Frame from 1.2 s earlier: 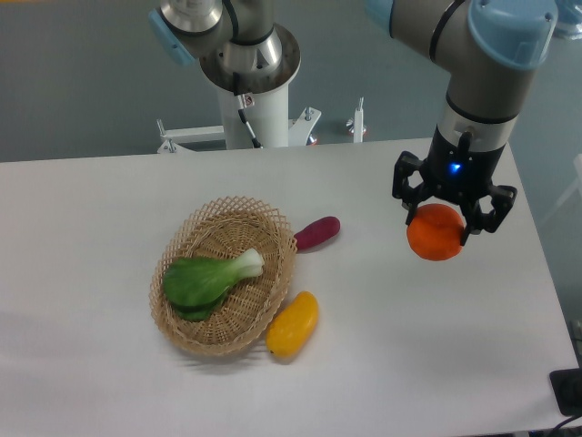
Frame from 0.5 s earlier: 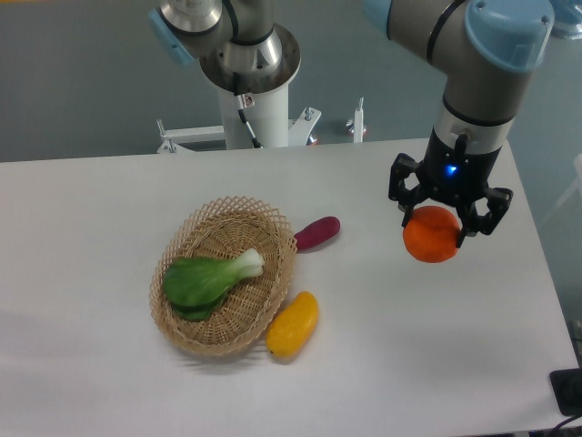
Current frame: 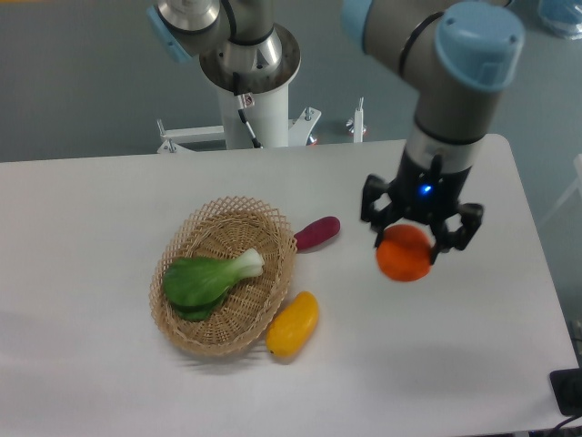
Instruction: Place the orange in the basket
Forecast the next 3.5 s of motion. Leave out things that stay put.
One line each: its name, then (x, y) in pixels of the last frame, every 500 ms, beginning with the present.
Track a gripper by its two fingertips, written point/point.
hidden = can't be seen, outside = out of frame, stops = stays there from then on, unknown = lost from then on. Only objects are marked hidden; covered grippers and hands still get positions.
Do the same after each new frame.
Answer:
orange: (404, 252) (322, 283) (245, 311) (220, 315) (215, 315) (224, 321) stops
gripper: (423, 253)/(396, 244) (329, 291)/(304, 288) (256, 314)/(235, 309) (224, 312)/(205, 306) (236, 318)/(195, 305) (243, 322)/(196, 308) (340, 309)/(284, 294) (387, 294)/(332, 274)

